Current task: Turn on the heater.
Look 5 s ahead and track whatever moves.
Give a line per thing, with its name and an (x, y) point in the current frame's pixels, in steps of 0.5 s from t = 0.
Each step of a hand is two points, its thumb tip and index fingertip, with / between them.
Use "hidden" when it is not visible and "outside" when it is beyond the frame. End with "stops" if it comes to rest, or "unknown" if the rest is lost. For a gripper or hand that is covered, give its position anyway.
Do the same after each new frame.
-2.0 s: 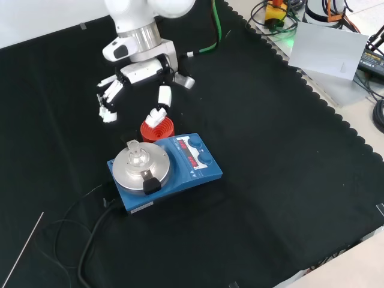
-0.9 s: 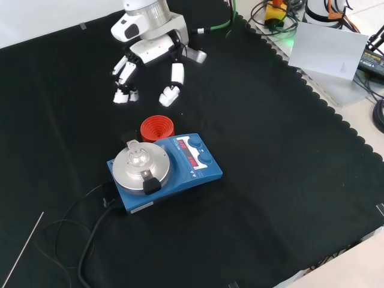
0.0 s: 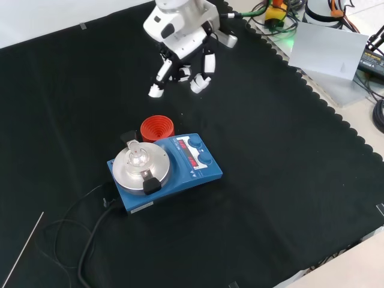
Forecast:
white robot hand: (195, 91)/(155, 96) (205, 89)/(181, 98) (208, 87)/(190, 105) (216, 94)/(193, 119) (225, 97)/(201, 124) (231, 100)/(206, 130) (232, 109)/(209, 141) (233, 113)/(209, 147) (231, 116)/(206, 149) (229, 117)/(204, 151) (229, 119)/(204, 152)

